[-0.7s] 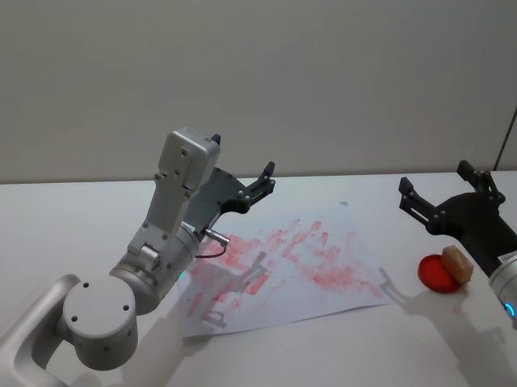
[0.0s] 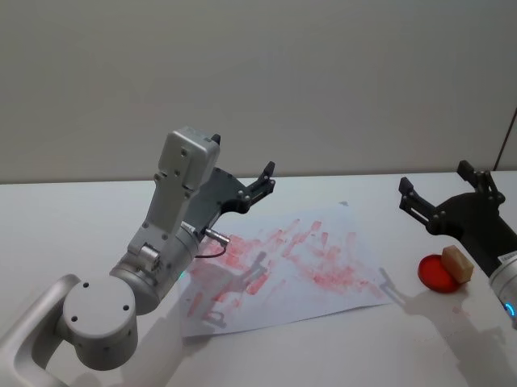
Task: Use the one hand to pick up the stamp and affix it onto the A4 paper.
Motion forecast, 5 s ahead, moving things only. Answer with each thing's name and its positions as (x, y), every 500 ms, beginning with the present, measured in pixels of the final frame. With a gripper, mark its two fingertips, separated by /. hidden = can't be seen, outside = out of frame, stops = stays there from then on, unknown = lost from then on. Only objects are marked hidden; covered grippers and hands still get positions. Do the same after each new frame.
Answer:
wooden block stamp: (457, 264) (457, 264) (457, 264) (457, 264) (457, 264) (457, 264) (457, 264) (457, 264) (451, 265) (439, 250) (426, 232)
robot's right gripper: (403, 185)/(458, 168) (403, 185)/(458, 168) (418, 191)/(473, 175) (448, 203)/(503, 190) (457, 214)/(511, 205) (442, 242)/(493, 235) (430, 262)/(478, 253) (423, 265)/(463, 257) (432, 264)/(449, 260) (435, 264)/(445, 261) (422, 239)/(433, 236)

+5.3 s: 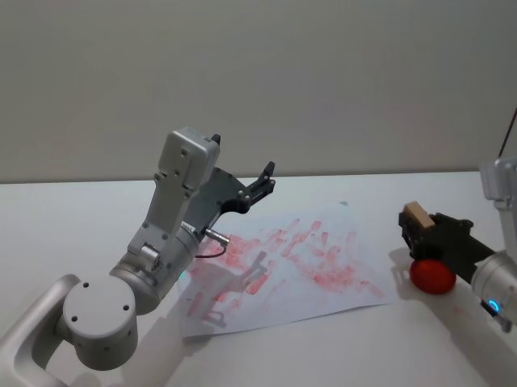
wooden block stamp: (418, 221) (368, 206) (333, 235) (325, 260) (325, 264) (324, 250) (334, 209) (379, 192) (415, 213) (443, 232) (441, 245)
robot's right gripper: (399, 216)/(410, 213) (353, 206)/(362, 201) (318, 237)/(325, 232) (312, 263)/(319, 258) (313, 268)/(321, 263) (311, 250)/(319, 244) (318, 211)/(326, 204) (364, 189)/(374, 184) (417, 205)/(428, 201) (428, 231)/(438, 228) (428, 249)/(438, 246)

